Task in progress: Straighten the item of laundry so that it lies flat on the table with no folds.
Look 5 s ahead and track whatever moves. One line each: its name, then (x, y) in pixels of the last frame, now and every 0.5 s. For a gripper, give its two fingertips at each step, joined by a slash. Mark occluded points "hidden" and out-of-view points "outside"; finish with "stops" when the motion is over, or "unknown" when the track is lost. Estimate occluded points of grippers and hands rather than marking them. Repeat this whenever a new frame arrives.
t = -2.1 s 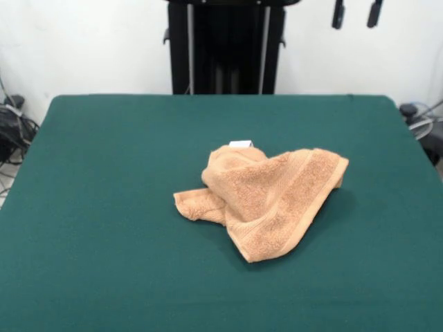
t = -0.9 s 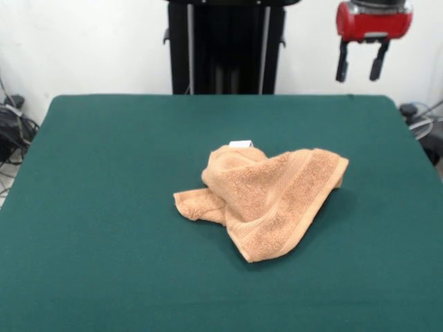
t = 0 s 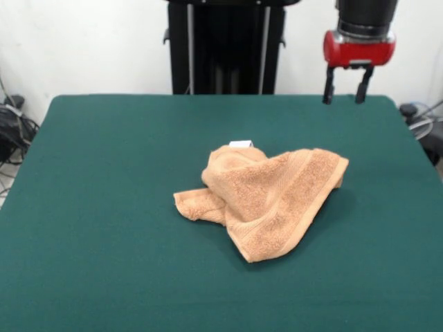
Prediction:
gripper: (359, 100)/(336, 102) (352, 108)/(329, 109) (347, 115)/(325, 115) (347, 129)/(324, 128) (335, 141)/(312, 140) (324, 145)/(301, 144) (321, 146)/(298, 144) (312, 147)/(289, 145) (311, 146)/(287, 144) (314, 147)/(289, 145) (313, 153)/(288, 151)

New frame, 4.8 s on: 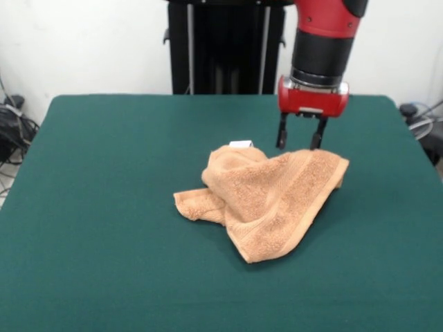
peach towel: (264, 198) (264, 200) (264, 201) (264, 201) (264, 201) (264, 201) (263, 202) (263, 204) (264, 208) (262, 213) (260, 221)
gripper: (313, 151)/(288, 149) (317, 158)/(291, 155) (354, 159)/(328, 154) (397, 138)/(371, 131) (397, 140)/(372, 131) (348, 159)/(327, 147) (318, 163)/(299, 150) (318, 169)/(302, 155) (323, 188)/(309, 172) (315, 205)/(303, 188) (315, 229)/(303, 211)

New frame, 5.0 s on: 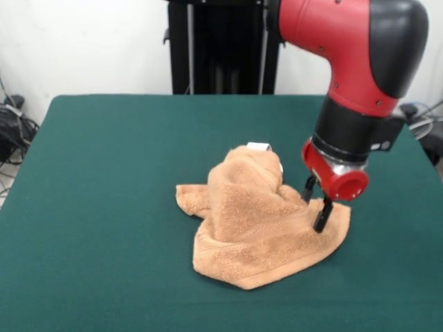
peach towel: (260, 221) (238, 232) (207, 240) (183, 244) stops
gripper: (316, 227)/(303, 209) (282, 260)/(271, 241) (248, 288)/(239, 267) (202, 288)/(196, 266) (221, 253)/(212, 232) (280, 192)/(268, 173) (284, 156)/(273, 140) (271, 164)/(261, 147) (272, 177)/(260, 161) (257, 201)/(246, 184) (261, 217)/(249, 200)

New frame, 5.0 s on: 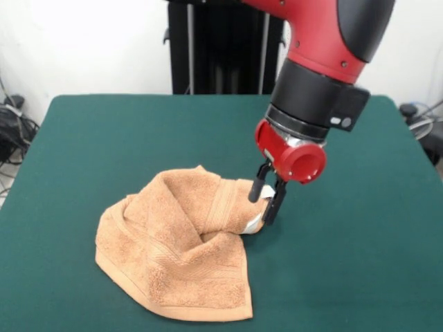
gripper: (263, 220)/(251, 203) (252, 228)/(241, 211) (245, 234)/(234, 218) (244, 239)/(233, 223) (246, 245)/(235, 228) (255, 227)/(244, 211) (278, 192)/(265, 177) (285, 179)/(271, 165) (284, 179)/(269, 166) (272, 165)/(257, 153) (249, 155)/(237, 143)

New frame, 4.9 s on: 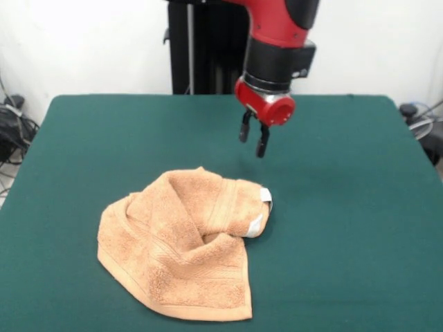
gripper: (258, 155)/(245, 143) (224, 152)/(213, 140) (228, 152)/(217, 141) (262, 164)/(248, 152) (270, 192)/(255, 179) (263, 218)/(249, 203) (247, 227)/(235, 212) (242, 241)/(230, 225) (237, 234)/(237, 234) (239, 228)/(239, 228) (243, 216)/(242, 216)

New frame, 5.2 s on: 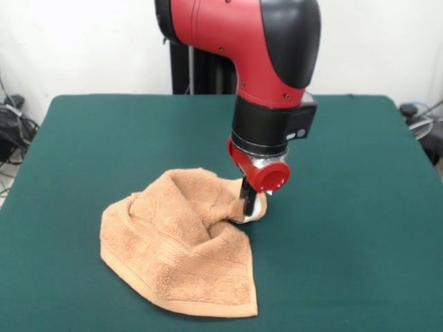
peach towel: (184, 241) (191, 236) (200, 230) (210, 224) (215, 218) (218, 212) (224, 206) (231, 201) (243, 198) (261, 199) (283, 194)
gripper: (244, 212)/(244, 212) (250, 202)/(250, 202) (256, 192)/(256, 192) (267, 181)/(267, 181) (266, 172)/(266, 172) (266, 163)/(266, 163) (269, 151)/(269, 151) (271, 140)/(271, 139) (277, 133)/(277, 133) (286, 128)/(286, 128) (305, 119)/(305, 119)

